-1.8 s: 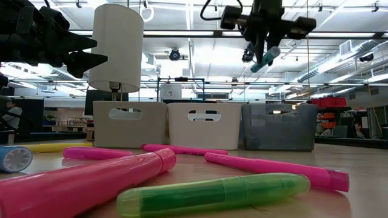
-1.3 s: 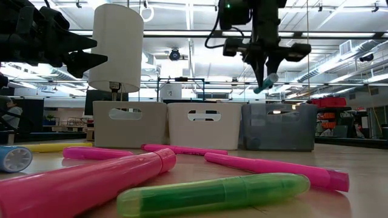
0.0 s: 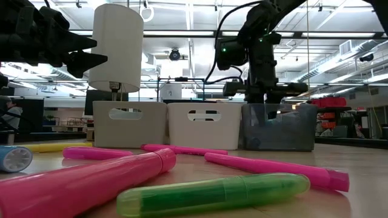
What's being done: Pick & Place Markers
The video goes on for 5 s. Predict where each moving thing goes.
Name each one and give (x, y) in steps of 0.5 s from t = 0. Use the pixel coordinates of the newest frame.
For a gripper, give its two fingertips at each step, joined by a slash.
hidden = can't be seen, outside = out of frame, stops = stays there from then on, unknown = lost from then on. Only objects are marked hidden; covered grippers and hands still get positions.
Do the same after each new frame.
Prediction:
blue marker: (262, 123) (258, 139) (257, 140) stops
robot's right gripper: (263, 129)/(268, 129) (262, 144)/(266, 144) (255, 146)/(261, 146) (249, 146)/(264, 147) (249, 145)/(264, 145) (252, 133)/(267, 134) (251, 108)/(265, 110) (243, 78)/(257, 81) (238, 50)/(249, 57) (258, 32)/(257, 42) (276, 16)/(261, 27)

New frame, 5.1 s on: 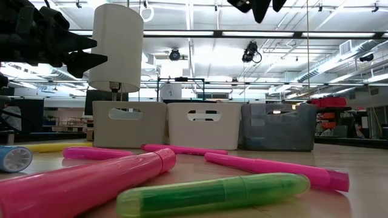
robot's left gripper: (108, 58)/(97, 44) (108, 58)/(97, 44) (107, 60)/(97, 46) (107, 60)/(97, 46) (109, 60)/(103, 53) (108, 61)/(100, 44) (106, 31)/(93, 4) (103, 11)/outside outside outside outside
robot's right gripper: (276, 13)/(259, 23) outside outside outside outside/(222, 2) outside outside outside outside outside outside

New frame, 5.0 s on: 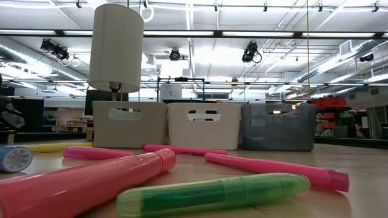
robot's left gripper: outside outside outside (137, 7)/outside outside (96, 14)/outside (115, 68)/(174, 57) (114, 138)/(178, 136) (120, 169)/(183, 170) (129, 169)/(164, 171) (141, 167)/(157, 168)

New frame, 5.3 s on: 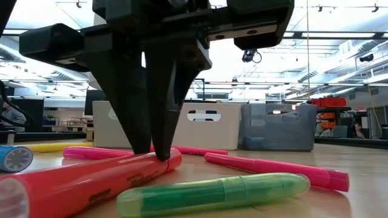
thick pink marker: (88, 185) (87, 185) (86, 185) (93, 158) (109, 90) (124, 21) hidden hidden hidden hidden hidden
robot's left gripper: (147, 161)/(161, 162) (141, 163)/(159, 163) (129, 186)/(168, 191) (147, 165)/(163, 166) (156, 85)/(170, 83) (151, 34)/(158, 31) outside outside outside outside outside

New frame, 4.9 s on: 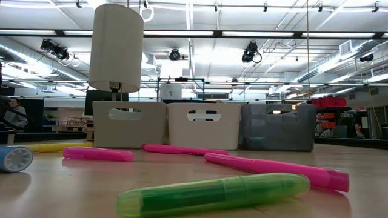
thick pink marker: hidden hidden hidden hidden hidden hidden (260, 12) (262, 52) (263, 81) (266, 103) (269, 122)
robot's right gripper: outside outside outside outside outside outside (258, 16)/(260, 18) (263, 58)/(266, 59) (261, 84)/(264, 84) (262, 108)/(266, 108) (266, 125)/(269, 125)

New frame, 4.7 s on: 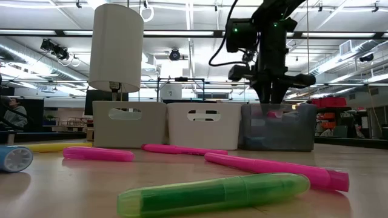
thick pink marker: (270, 114) (268, 128) (267, 139) (266, 143) stops
robot's right gripper: (266, 117)/(269, 117) (260, 133)/(263, 134) (264, 141)/(268, 141) (256, 140)/(276, 142) (245, 118)/(260, 120) (223, 74)/(231, 79) (245, 49)/(246, 49) (253, 39)/(253, 39) (255, 37)/(255, 38) stops

